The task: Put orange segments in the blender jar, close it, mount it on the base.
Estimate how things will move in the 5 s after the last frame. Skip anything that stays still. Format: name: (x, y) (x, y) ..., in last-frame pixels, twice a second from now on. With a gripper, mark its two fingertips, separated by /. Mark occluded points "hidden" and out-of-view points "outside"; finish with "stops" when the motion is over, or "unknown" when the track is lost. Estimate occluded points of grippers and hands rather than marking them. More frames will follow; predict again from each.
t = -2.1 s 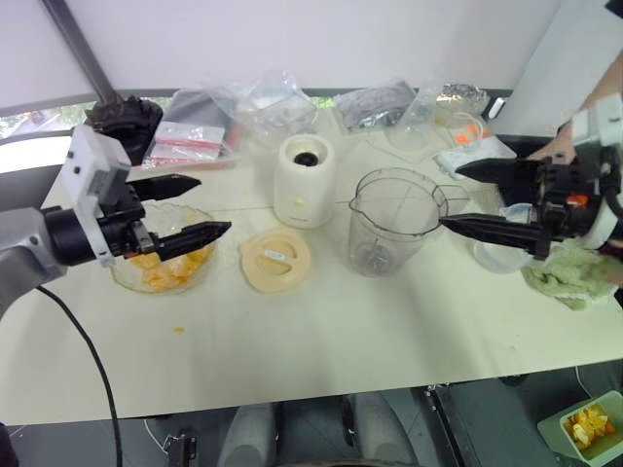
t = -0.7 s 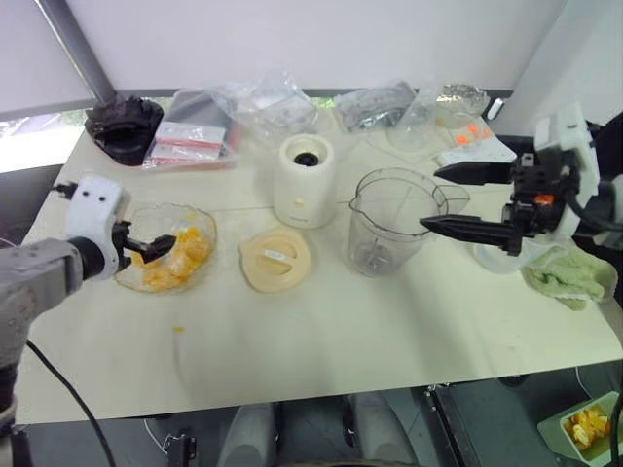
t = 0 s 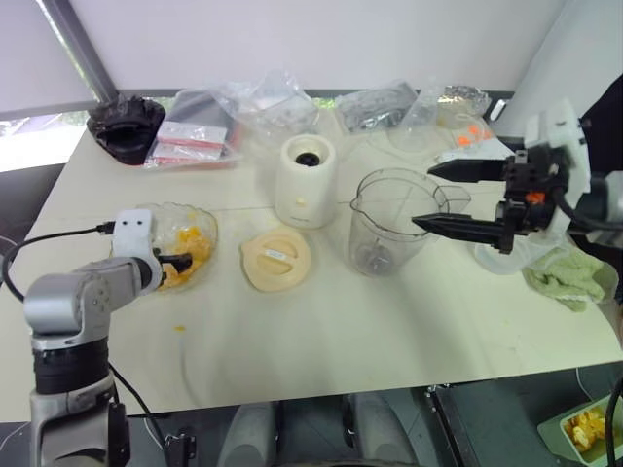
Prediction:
orange segment: (178, 260) (178, 260) (178, 260) (178, 260) (177, 261) (156, 240) (165, 175) (267, 93) (393, 82) (413, 154) (377, 237)
left gripper: (192, 258)/(161, 259) (207, 249)/(174, 241) (208, 257)/(177, 251) (201, 258)/(185, 255) (197, 262)/(183, 257) (172, 237)/(160, 230) (172, 166)/(163, 159) (274, 76)/(267, 70) (413, 68)/(406, 59) (447, 135)/(438, 117) (428, 200)/(414, 169)
right gripper: (412, 220)/(427, 171) (408, 217)/(426, 169) (407, 213)/(426, 166) (406, 211)/(426, 162) (408, 212)/(428, 162) (406, 212)/(426, 163) (406, 210)/(427, 162) (416, 211)/(444, 166) (443, 235)/(486, 195) (457, 250)/(510, 213) (458, 254)/(512, 219)

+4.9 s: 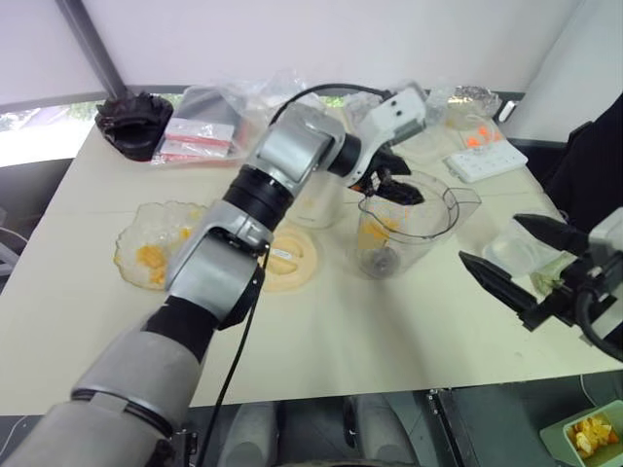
orange segment: (378, 231) (377, 249) (377, 249) (373, 248) (369, 247) stops
translucent plastic measuring cup: (529, 244) (529, 244) (529, 244) (523, 241) (517, 238) (516, 237) (516, 237) (516, 237) (525, 240) (526, 236) (538, 203)
left gripper: (424, 200)/(411, 172) (413, 205)/(396, 168) (354, 220)/(338, 183) (334, 235)/(318, 198) (336, 243)/(317, 206) (333, 245)/(314, 210) (330, 245)/(312, 209) stops
right gripper: (458, 252)/(513, 216) (474, 264)/(529, 237) (517, 278)/(574, 267) (551, 276)/(603, 272) (560, 262)/(602, 253) (559, 253)/(598, 243) (552, 249)/(588, 238) (547, 246)/(576, 235) (548, 249)/(565, 236) (553, 242)/(566, 232) (574, 214)/(586, 206)

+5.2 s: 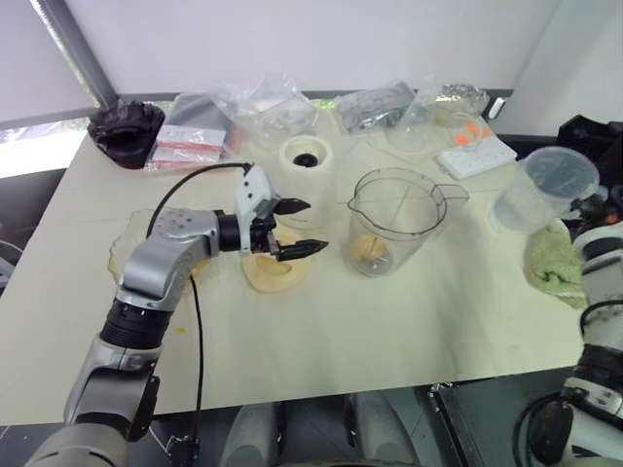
translucent plastic measuring cup: (543, 190) (539, 153) (498, 161) (482, 170) (492, 172) (503, 174) (517, 180) (519, 206) (522, 232) (508, 229) (508, 231)
right gripper: (582, 203)/(595, 196) (593, 163)/(605, 155) (547, 153)/(559, 141) (524, 151)/(532, 138) (536, 158)/(545, 146) (547, 165)/(558, 153) (566, 174)/(577, 163) (558, 210)/(569, 202) (550, 246)/(562, 241) (536, 240)/(549, 234) (537, 247)/(567, 247)

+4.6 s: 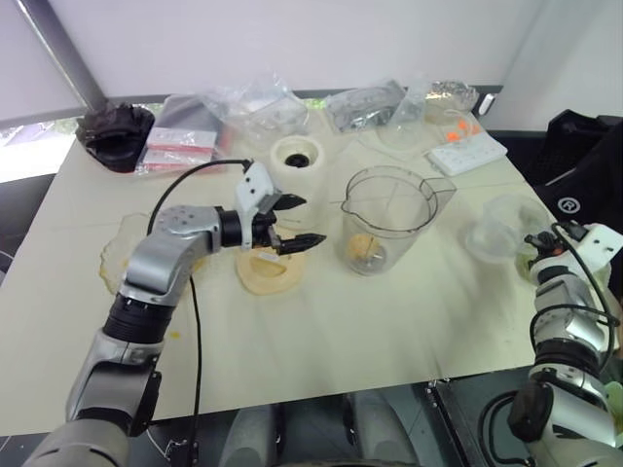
clear blender jar: (386, 219) (386, 219) (388, 219) (395, 221) (399, 222) (399, 222) (396, 221) (394, 221) (384, 220) (369, 220) (354, 219)
translucent plastic measuring cup: (508, 229) (508, 231) (510, 234) (517, 237) (521, 239) (520, 239) (518, 238) (516, 237) (513, 235) (509, 233) (505, 232)
pale yellow blender lid: (270, 263) (270, 263) (271, 262) (277, 261) (279, 260) (280, 255) (284, 233) (288, 211) (297, 177) (311, 149) (325, 121)
left gripper: (326, 236)/(307, 201) (325, 240)/(307, 204) (309, 242)/(295, 205) (287, 250)/(285, 221) (281, 260)/(285, 237) (285, 258)/(287, 241) (290, 235)/(289, 219) (294, 212)/(290, 198) (302, 180)/(295, 165) (315, 153)/(307, 136) (328, 125)/(319, 107)
right gripper: (535, 239)/(549, 233) (537, 249)/(572, 250) (542, 269)/(595, 269) (521, 260)/(580, 250) (499, 244)/(559, 227) (490, 237)/(548, 218) (468, 231)/(517, 215) (446, 224)/(486, 212) (427, 214)/(461, 203) (406, 207)/(437, 200) (386, 199)/(414, 197)

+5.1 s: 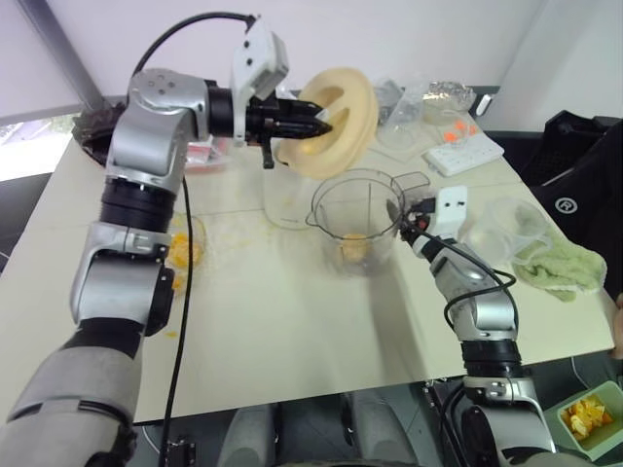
orange segment: (354, 247) (343, 239) (331, 231) (305, 258) (299, 265) (305, 263) (312, 259) (318, 255) (329, 252) (339, 248) (349, 227)
clear blender jar: (359, 219) (351, 212) (343, 205) (306, 235) (299, 243) (306, 241) (314, 238) (320, 235) (331, 231) (341, 227) (351, 203)
pale yellow blender lid: (329, 124) (330, 145) (330, 167) (336, 132) (314, 180) (307, 206) (312, 212) (317, 213) (328, 208) (338, 203) (348, 171)
left gripper: (332, 127)/(323, 109) (332, 148)/(325, 129) (332, 168)/(326, 149) (336, 136)/(330, 109) (316, 183)/(314, 162) (311, 207)/(309, 188) (316, 212)/(312, 196) (318, 210)/(311, 196) (306, 196)/(290, 177) (294, 183)/(268, 158) (279, 225)/(252, 198)
right gripper: (387, 200)/(417, 198) (382, 199)/(409, 197) (377, 197)/(402, 195) (343, 219)/(362, 212) (337, 224)/(353, 215) (342, 223)/(358, 214) (348, 221)/(365, 213) (355, 219)/(372, 212) (368, 215)/(385, 209) (381, 212)/(398, 206) (394, 186)/(410, 180)

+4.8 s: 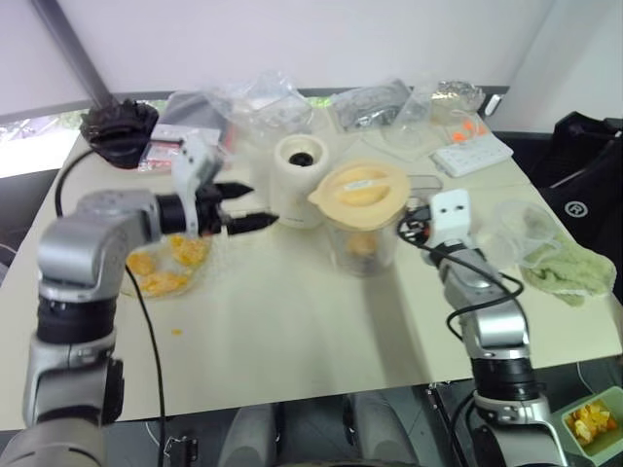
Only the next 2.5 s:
orange segment: (361, 243) (331, 202) (301, 160) (278, 125) (283, 124) (288, 133)
clear blender jar: (363, 221) (333, 176) (303, 131) (279, 94) (284, 94) (288, 101)
pale yellow blender lid: (361, 195) (328, 136) (296, 78) (271, 31) (278, 33) (283, 46)
left gripper: (279, 217)/(254, 189) (279, 237)/(250, 211) (278, 257)/(246, 233) (277, 273)/(242, 250) (278, 271)/(243, 247) (278, 267)/(243, 243)
right gripper: (406, 206)/(422, 200) (376, 156)/(392, 149) (346, 105)/(361, 98) (323, 64)/(337, 57) (327, 67)/(342, 60) (330, 77)/(344, 70)

